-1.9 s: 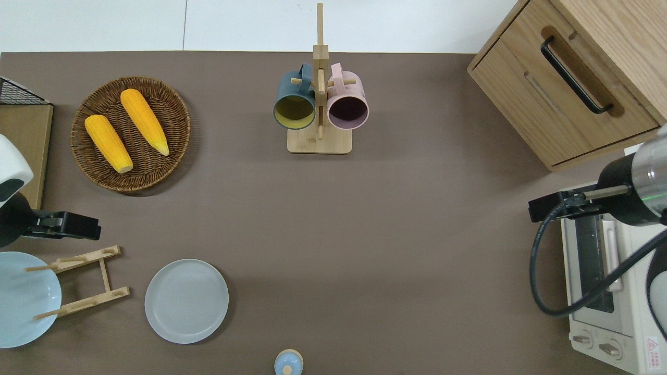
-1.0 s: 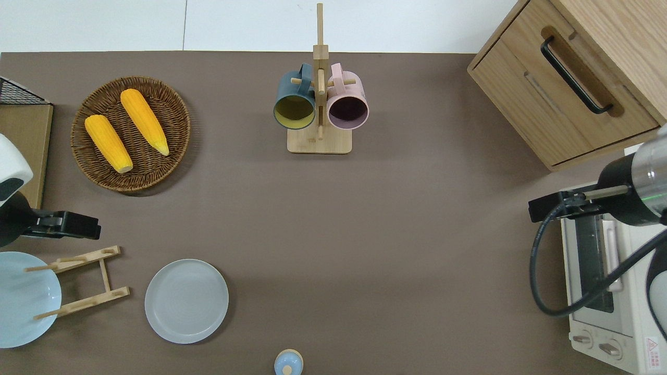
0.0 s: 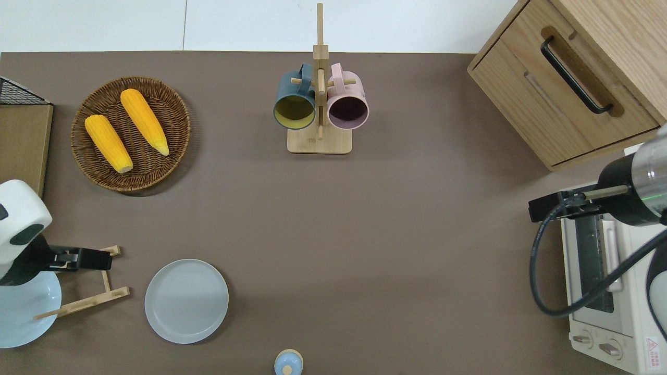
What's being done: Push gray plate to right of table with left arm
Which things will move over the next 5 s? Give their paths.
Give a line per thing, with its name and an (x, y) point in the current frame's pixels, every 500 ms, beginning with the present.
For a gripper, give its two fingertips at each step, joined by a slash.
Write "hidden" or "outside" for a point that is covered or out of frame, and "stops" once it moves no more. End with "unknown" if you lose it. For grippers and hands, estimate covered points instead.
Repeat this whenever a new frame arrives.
gray plate: (187, 301) (187, 301) (187, 301) (187, 301) (187, 301) (187, 301) (187, 301) (188, 299) (195, 291) (197, 290) (215, 285)
robot's left gripper: (110, 265)/(58, 264) (130, 287)/(83, 286) (149, 294)/(105, 294) (158, 297)/(117, 297) (165, 290)/(126, 290) (171, 288)/(134, 288) (167, 288)/(143, 288) (160, 288)/(154, 288) (159, 288)/(157, 288) (165, 287)/(163, 287) (201, 278)/(200, 278)

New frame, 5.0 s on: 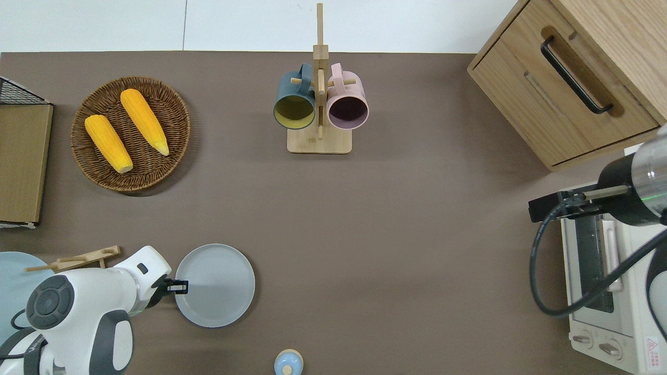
gray plate: (215, 285) (267, 276) (319, 266) (363, 262) (395, 258) (409, 256) (417, 257) (423, 258) stops
robot's left gripper: (201, 278)/(200, 278) (243, 272)/(242, 272) (286, 269)/(285, 269) (327, 266)/(325, 266) (362, 263)/(361, 263) (383, 264)/(381, 264) (392, 260)/(374, 263) (393, 253)/(356, 260) (355, 241)/(316, 247) (293, 230)/(249, 233) (221, 224)/(172, 224)

